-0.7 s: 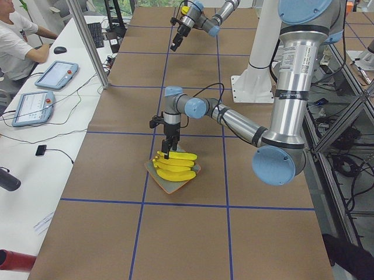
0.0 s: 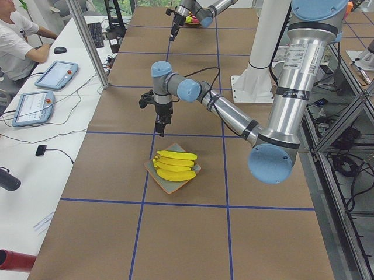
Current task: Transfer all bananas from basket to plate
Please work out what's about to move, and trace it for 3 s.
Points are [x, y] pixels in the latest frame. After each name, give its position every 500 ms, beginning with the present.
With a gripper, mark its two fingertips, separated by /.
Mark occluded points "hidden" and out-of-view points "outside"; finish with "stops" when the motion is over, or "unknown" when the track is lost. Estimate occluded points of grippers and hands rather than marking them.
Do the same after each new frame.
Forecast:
robot's left gripper: [162, 136]/[169, 125] [156, 136]/[162, 123] [148, 152]/[155, 136] [146, 166]/[152, 148] [149, 170]/[154, 151] [150, 173]/[154, 154] [147, 179]/[151, 160]
robot's right gripper: [170, 41]/[172, 41] [173, 24]/[173, 22] [177, 12]/[176, 8] [181, 7]/[179, 2] stops

